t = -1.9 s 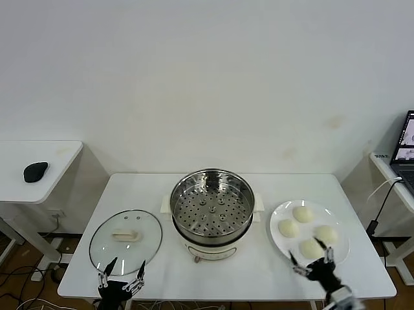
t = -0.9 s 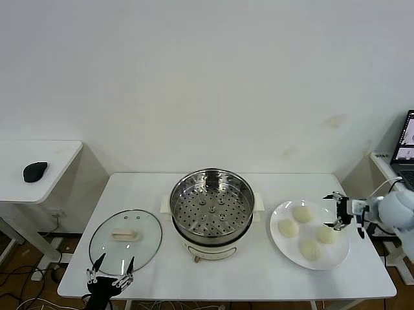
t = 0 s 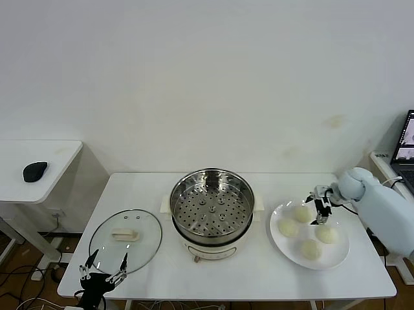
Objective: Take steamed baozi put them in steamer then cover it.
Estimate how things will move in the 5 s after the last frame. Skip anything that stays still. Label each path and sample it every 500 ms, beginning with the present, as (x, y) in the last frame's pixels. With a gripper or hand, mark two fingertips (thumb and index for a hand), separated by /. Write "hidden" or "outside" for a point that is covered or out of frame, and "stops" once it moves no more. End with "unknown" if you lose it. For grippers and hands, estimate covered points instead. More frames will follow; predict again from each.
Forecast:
white baozi: (303, 214) (305, 212) (308, 209) (309, 197) (274, 180) (236, 170) (213, 183) (209, 188) stops
robot's left gripper: (99, 249)/(128, 252) (98, 246)/(127, 250) (98, 244)/(127, 248) (99, 244)/(128, 247) (97, 243)/(126, 246) (95, 244)/(124, 247) (94, 242)/(123, 245) (93, 242)/(122, 244) (91, 238)/(120, 240) (88, 235)/(117, 237) (92, 236)/(121, 239)
robot's right gripper: (306, 204)/(310, 225) (305, 209)/(308, 224) (308, 207)/(311, 221) (307, 183)/(310, 198) (267, 159)/(272, 174) (223, 166)/(233, 179) (206, 181)/(219, 190) (203, 185)/(220, 192) (213, 170)/(232, 186) (271, 173)/(282, 197) (296, 204)/(303, 228)

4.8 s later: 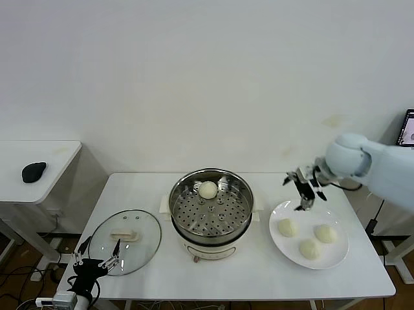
white baozi: (289, 228) (289, 228) (289, 228) (288, 227) (289, 218) (280, 194) (249, 180) (209, 191) (194, 201) (190, 205) (190, 205)
black laptop: hidden hidden (4, 153) (3, 155) (3, 156) (3, 156) hidden (3, 145) (4, 143) stops
silver USB hub with cable: hidden hidden hidden hidden hidden hidden (45, 135) (53, 161) (55, 169) stops
human hand: outside outside (3, 163)/(8, 164) outside outside outside (32, 126)/(46, 126) (41, 154)/(52, 152) (39, 160)/(55, 157) outside outside
robot's left gripper: (92, 236)/(121, 238) (91, 235)/(120, 238) (91, 236)/(120, 239) (92, 237)/(120, 240) (91, 237)/(120, 240) (93, 233)/(122, 236) (90, 230)/(119, 233) (85, 230)/(115, 233) (81, 228)/(111, 231) (77, 228)/(107, 231) (77, 226)/(107, 229)
robot's right gripper: (291, 194)/(300, 218) (297, 209)/(304, 232) (288, 215)/(294, 237) (287, 221)/(291, 236) (290, 214)/(293, 228) (280, 175)/(282, 190) (237, 171)/(239, 187) (202, 186)/(203, 202) (192, 192)/(193, 212) (206, 185)/(209, 208) (262, 185)/(267, 209)

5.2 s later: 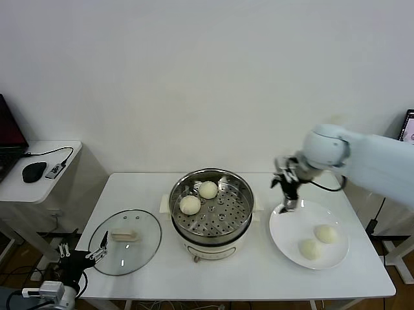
white baozi: (310, 249) (310, 249) (310, 249) (310, 249) (310, 243) (291, 206) (259, 184) (224, 196) (209, 211) (207, 221) (207, 221)
robot's right gripper: (283, 193)/(289, 218) (309, 218)/(316, 243) (314, 234)/(321, 259) (311, 240)/(316, 260) (310, 236)/(314, 252) (294, 190)/(297, 207) (251, 173)/(257, 190) (212, 194)/(225, 208) (199, 211)/(216, 219) (197, 215)/(220, 223) (213, 192)/(234, 208)

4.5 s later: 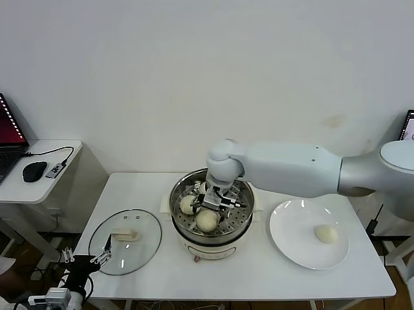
white baozi: (327, 234) (327, 234) (327, 234) (327, 234) (327, 234) (326, 233) (321, 224) (308, 201) (282, 187) (234, 186) (225, 198)
robot's left gripper: (82, 232)/(112, 233) (78, 229)/(108, 231) (84, 225)/(114, 228) (88, 228)/(117, 231) (86, 229)/(116, 232) (85, 229)/(115, 232) (83, 227)/(113, 229) (83, 225)/(113, 228) (85, 222)/(115, 225) (80, 223)/(111, 225) (78, 223)/(109, 225)
robot's right gripper: (197, 215)/(220, 223) (213, 192)/(234, 208) (271, 183)/(283, 206) (312, 202)/(321, 226) (327, 219)/(334, 242) (327, 223)/(333, 244) (325, 226)/(329, 242) (321, 207)/(324, 222) (276, 174)/(278, 191) (236, 180)/(237, 196) (228, 192)/(229, 208)

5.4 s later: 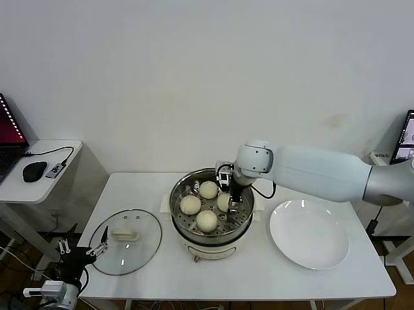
human hand: outside outside outside outside outside outside outside outside outside (6, 170)/(12, 164) (29, 161)/(44, 161)
robot's left gripper: (78, 223)/(108, 225) (80, 222)/(110, 225) (81, 224)/(112, 226) (80, 227)/(111, 231) (81, 231)/(100, 245) (97, 229)/(106, 245) (110, 221)/(117, 236) (114, 215)/(121, 230) (119, 210)/(126, 225) (122, 213)/(125, 222) (117, 215)/(118, 216)
robot's right gripper: (229, 192)/(230, 212) (232, 178)/(230, 202) (233, 153)/(220, 176) (294, 173)/(269, 184) (355, 217)/(325, 219) (370, 239)/(338, 239) (374, 248)/(342, 247) (378, 251)/(345, 250) (379, 256)/(346, 256) (375, 257)/(342, 257) (364, 255)/(333, 256)

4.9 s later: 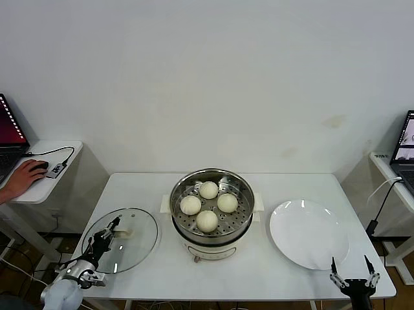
glass lid with cream handle: (120, 240) (137, 225) (153, 209) (171, 197) (191, 198) (212, 200) stops
black computer mouse: (36, 171) (34, 171) (32, 171) (30, 171) stops
human hand: (30, 161)/(44, 161) (27, 162)/(42, 162) (25, 162)/(40, 162) (23, 163)/(38, 162) (22, 163)/(38, 162) (22, 163)/(38, 162) stops
robot's left gripper: (119, 216)/(120, 218) (107, 204)/(108, 205) (123, 175)/(124, 177) (173, 166)/(174, 168) (204, 165)/(204, 167) (210, 170)/(210, 171) (212, 174)/(212, 176) (211, 172)/(212, 179) (206, 173)/(210, 192) (167, 190)/(188, 209) (128, 235)/(158, 240)
robot's right gripper: (366, 256)/(335, 256) (360, 253)/(329, 254) (352, 253)/(322, 255) (341, 252)/(313, 254) (336, 253)/(308, 257) (333, 254)/(306, 258) (331, 254)/(304, 259) (329, 255)/(303, 260) (329, 257)/(302, 262) (324, 257)/(298, 263) (315, 256)/(289, 265)

